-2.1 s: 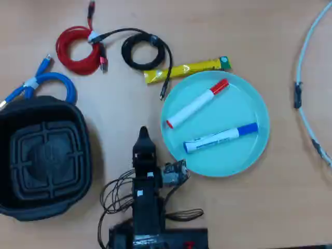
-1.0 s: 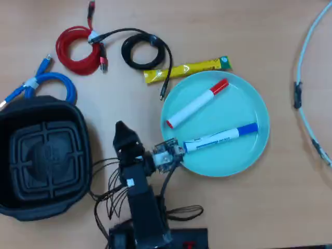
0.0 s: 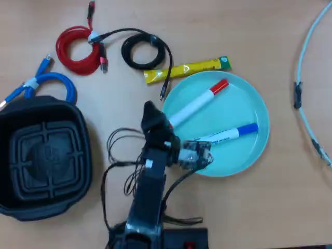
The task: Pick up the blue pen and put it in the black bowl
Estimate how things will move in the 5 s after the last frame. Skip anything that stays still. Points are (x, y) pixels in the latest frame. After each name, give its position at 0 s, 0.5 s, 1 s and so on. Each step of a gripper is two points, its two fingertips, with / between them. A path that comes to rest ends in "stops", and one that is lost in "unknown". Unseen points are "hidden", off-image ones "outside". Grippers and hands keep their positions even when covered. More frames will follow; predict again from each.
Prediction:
blue-capped white pen: (221, 138) (221, 138) (221, 138) (221, 138) (221, 137) (221, 137) (222, 139) (222, 137) (222, 140) (211, 130) (184, 114)
gripper: (151, 99)/(167, 130) (186, 110)/(191, 140) (218, 103)/(217, 134) (218, 105)/(218, 136) (208, 110)/(215, 140) (210, 126)/(213, 155) (200, 121)/(206, 150) (204, 124)/(207, 149) (208, 145)/(208, 147) (201, 134)/(201, 136) (173, 105)/(174, 107)

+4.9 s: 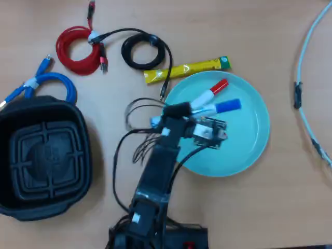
blue-capped white pen: (196, 113) (140, 119) (85, 126) (54, 141) (47, 157) (47, 157) (37, 153) (31, 152) (39, 158) stops
gripper: (184, 109)/(185, 112) (105, 110)/(107, 112) (60, 118)/(61, 121) (29, 141)/(31, 142) (23, 161)/(25, 162) (25, 162)/(27, 163) (7, 155)/(9, 157) (2, 150)/(23, 162) (15, 153)/(44, 168) (42, 147)/(42, 147) (114, 126)/(114, 126)

